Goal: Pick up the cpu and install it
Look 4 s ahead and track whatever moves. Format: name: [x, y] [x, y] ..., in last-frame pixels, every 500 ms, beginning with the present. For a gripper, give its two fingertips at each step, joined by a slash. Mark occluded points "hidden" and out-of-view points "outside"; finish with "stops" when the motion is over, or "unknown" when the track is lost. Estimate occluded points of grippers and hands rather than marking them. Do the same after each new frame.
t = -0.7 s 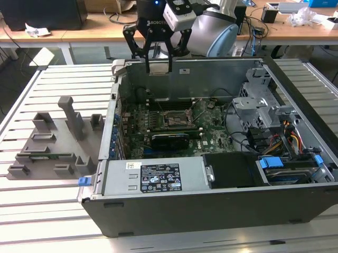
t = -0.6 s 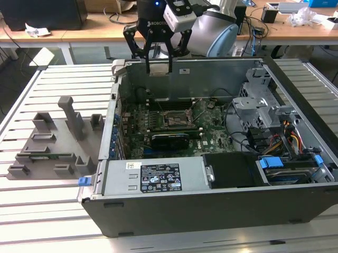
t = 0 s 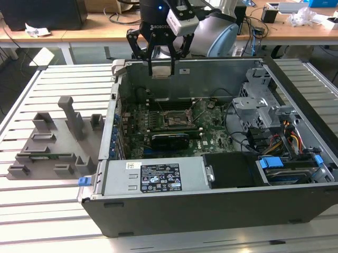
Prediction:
silver square CPU: [161, 72] [166, 75] [170, 78] [172, 79] [174, 80] [175, 81] [176, 82] [178, 83] [179, 83]
robot gripper: [151, 75]/[173, 75] [156, 79]/[178, 78] [160, 81]/[181, 81] [162, 83]/[183, 82] [164, 84]/[185, 83] [165, 85]/[186, 84] [166, 86]/[187, 85] stops

